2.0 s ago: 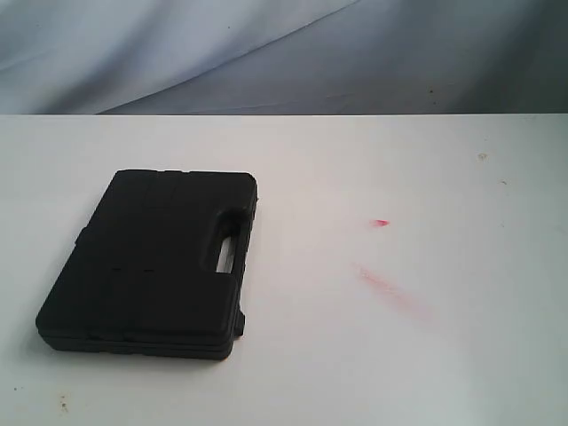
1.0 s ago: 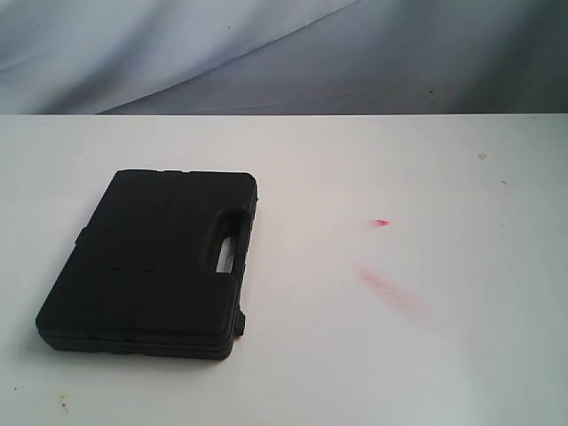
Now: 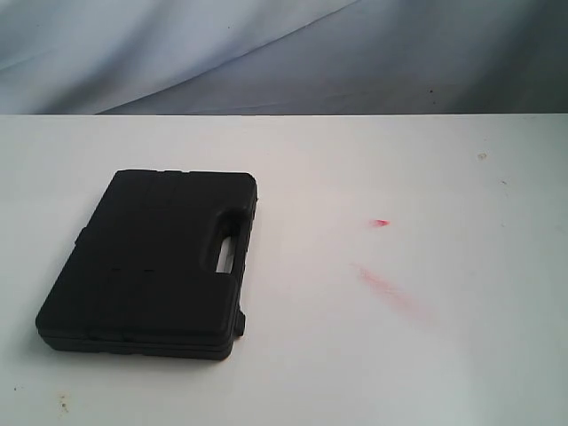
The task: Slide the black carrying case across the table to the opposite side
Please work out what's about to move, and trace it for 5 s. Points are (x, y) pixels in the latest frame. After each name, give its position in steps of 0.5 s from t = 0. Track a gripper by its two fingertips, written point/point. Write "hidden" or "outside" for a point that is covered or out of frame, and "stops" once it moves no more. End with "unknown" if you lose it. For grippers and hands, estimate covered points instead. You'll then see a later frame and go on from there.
robot's left gripper: outside outside outside (12, 142)/(12, 142) (145, 198)/(146, 198) (217, 194)/(217, 194) (230, 199)/(230, 199) (231, 211)/(260, 211) (240, 224)/(269, 223) (238, 244)/(267, 245) (245, 250)/(258, 250)

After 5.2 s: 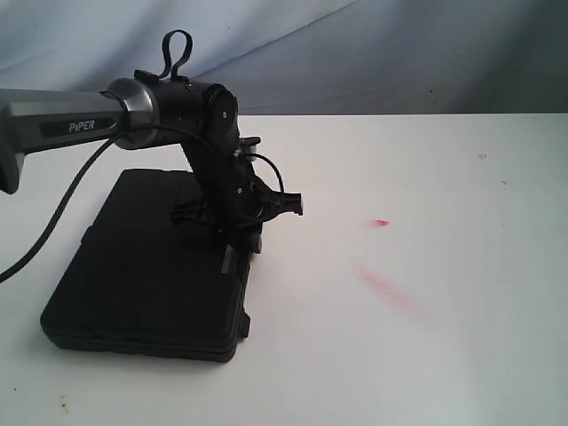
black carrying case: (155, 264) (176, 263) (205, 261) (235, 260) (264, 258) (267, 257) (270, 256) (269, 255) (263, 251) stops
robot's left gripper: (253, 252)/(265, 251) (271, 247)/(283, 244) (298, 247)/(309, 243) (320, 248)/(332, 244) (352, 246)/(364, 242) (353, 242)/(365, 238) (354, 241)/(384, 231) (355, 239)/(392, 228) (342, 226)/(380, 219) (332, 200)/(347, 200) (389, 193)/(389, 193)

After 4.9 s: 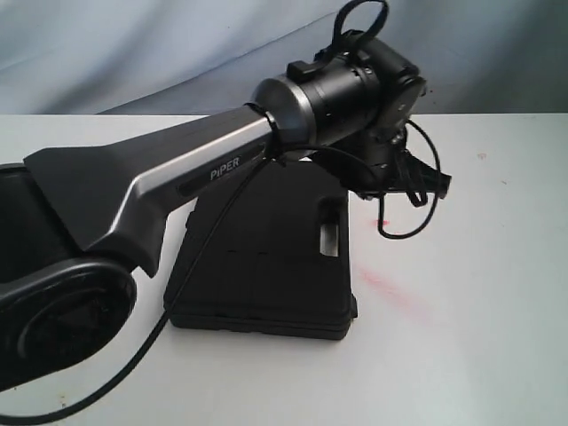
robot's left gripper: (374, 197)/(374, 197) (404, 190)/(404, 190) (366, 198)/(366, 198) (297, 188)/(297, 188) (141, 201)/(141, 201) (44, 218)/(44, 218) outside outside outside outside outside

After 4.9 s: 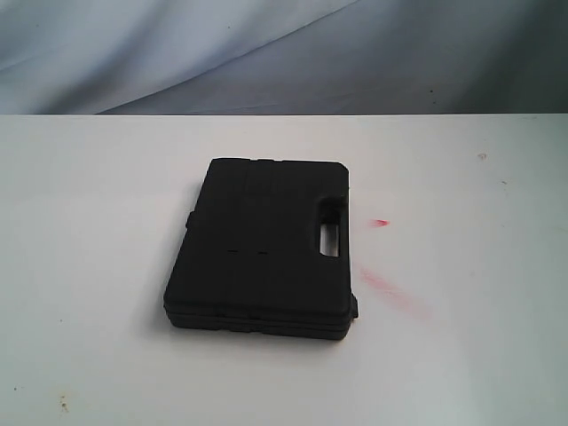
robot's right gripper: outside outside outside outside outside outside outside (532, 173)/(532, 173) (422, 211)/(422, 211) (362, 202)/(362, 202) (342, 205)/(342, 205)

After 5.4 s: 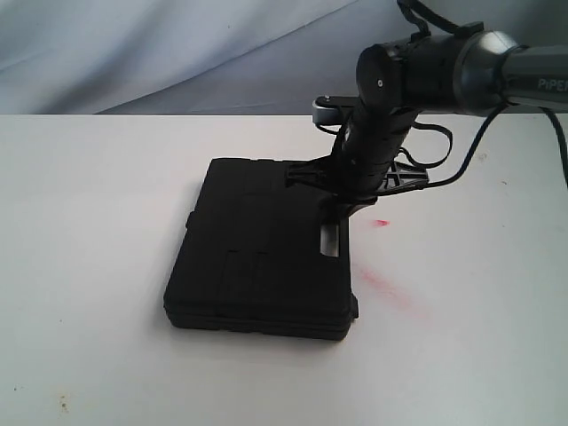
black carrying case: (263, 248) (263, 248) (263, 248) (271, 248) (310, 248) (349, 248) (386, 243) (414, 240) (422, 240) stops
robot's right gripper: (338, 215)/(338, 215) (327, 216)/(352, 217) (326, 233)/(351, 234) (334, 241)/(347, 241) (366, 241)/(378, 241) (412, 239)/(423, 239) (440, 237)/(452, 237) (474, 234)/(486, 234) (479, 233)/(491, 233) (473, 232)/(496, 231) (476, 214)/(515, 212)

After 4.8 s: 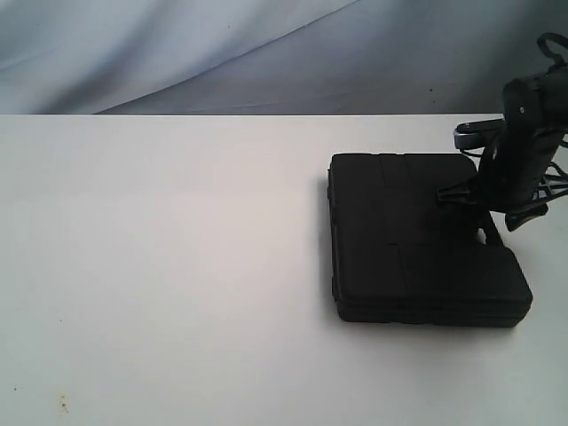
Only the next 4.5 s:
robot's right gripper: (471, 231)/(509, 229) (491, 191)/(534, 189) (481, 170)/(530, 167) (509, 227)/(553, 229) (566, 275)/outside outside outside outside outside outside

